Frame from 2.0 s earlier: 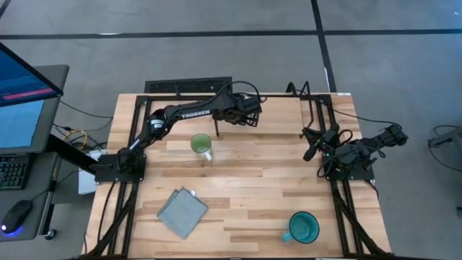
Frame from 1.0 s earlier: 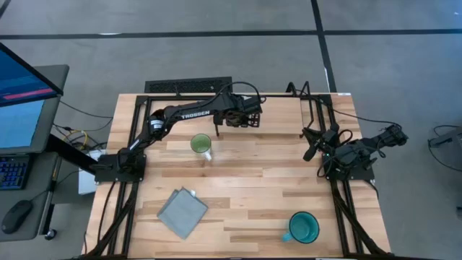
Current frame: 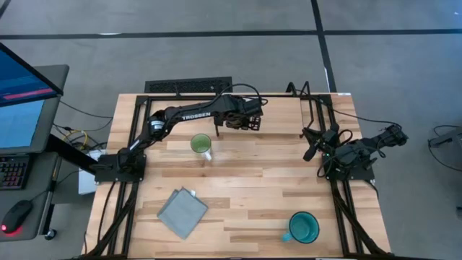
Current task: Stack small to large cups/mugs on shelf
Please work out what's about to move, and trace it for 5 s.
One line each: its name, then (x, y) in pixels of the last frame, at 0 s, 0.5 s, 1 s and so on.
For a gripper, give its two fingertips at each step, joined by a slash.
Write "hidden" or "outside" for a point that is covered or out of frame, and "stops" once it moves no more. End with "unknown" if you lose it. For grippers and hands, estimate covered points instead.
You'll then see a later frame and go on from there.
robot's left gripper: (239, 125)/(244, 126) (236, 136)/(249, 140) (236, 181)/(241, 192) (271, 190)/(261, 205) (257, 175)/(248, 190) (238, 165)/(226, 178) (219, 146)/(211, 162) (193, 129)/(192, 146) (182, 130)/(182, 146) (178, 126)/(180, 141) (178, 126)/(180, 140)

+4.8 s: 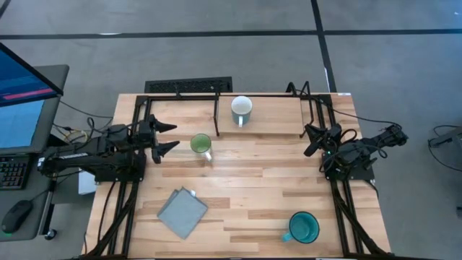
robot's left gripper: (178, 126)/(180, 140) (178, 127)/(180, 139) (178, 127)/(180, 138) (182, 128)/(184, 140) (183, 130)/(187, 141) (190, 142)/(199, 150) (201, 164)/(214, 170) (208, 181)/(220, 188) (209, 176)/(222, 182) (198, 173)/(213, 172) (205, 165)/(220, 162)

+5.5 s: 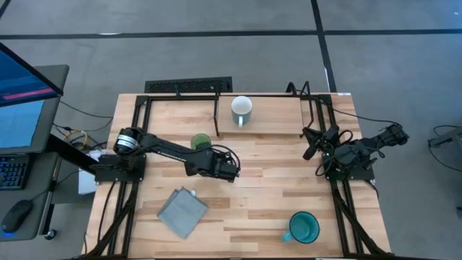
robot's left gripper: (203, 162)/(218, 159) (196, 159)/(210, 154) (192, 160)/(207, 156) (186, 162)/(202, 161) (189, 161)/(205, 161) (189, 160)/(205, 161) (189, 159)/(205, 161) (191, 159)/(203, 159) stops

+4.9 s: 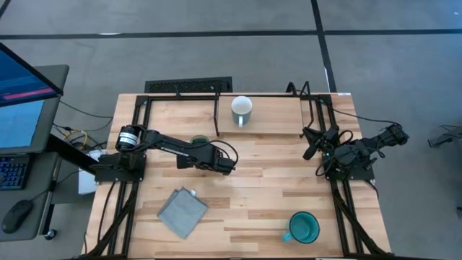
green mug with white handle: (200, 147) (200, 147) (201, 147) (204, 147) (207, 147) (213, 147) (218, 148) (228, 144) (240, 135) (253, 125) (261, 117)
robot's left gripper: (193, 159)/(203, 158) (195, 158)/(202, 158) (198, 159)/(201, 159) (201, 158)/(204, 159) (206, 160)/(209, 160) (214, 160)/(216, 160) (220, 160)/(222, 160) (236, 160)/(238, 160) (260, 150)/(262, 150) (260, 132)/(261, 132) (258, 128)/(260, 128)

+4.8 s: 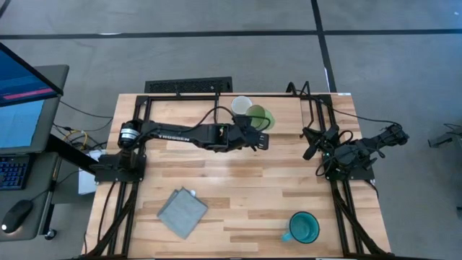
green mug with white handle: (260, 119) (263, 114) (267, 112) (271, 112) (269, 113) (266, 112) (264, 114) stops
robot's left gripper: (259, 131)/(261, 131) (259, 125)/(260, 125) (272, 127)/(273, 127) (271, 125)/(272, 125) (265, 124)/(267, 124) (261, 123)/(262, 124) stops

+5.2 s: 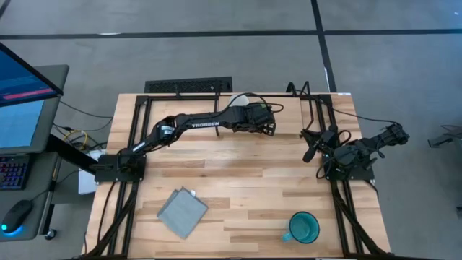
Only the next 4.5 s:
robot's left gripper: (258, 123)/(260, 124) (258, 123)/(261, 124) (259, 123)/(265, 124) (258, 120)/(264, 121) (262, 120)/(268, 121) (262, 123)/(268, 125) (258, 133)/(269, 135) (250, 178)/(260, 181) (279, 207)/(284, 214) (287, 179)/(292, 193)
robot's right gripper: (301, 131)/(304, 129) (301, 131)/(304, 129) (301, 131)/(304, 129) (301, 131)/(304, 129) (301, 131)/(304, 129) (301, 131)/(304, 129) (301, 131)/(304, 129) (301, 131)/(304, 129) (301, 132)/(303, 130) (294, 145)/(295, 142)

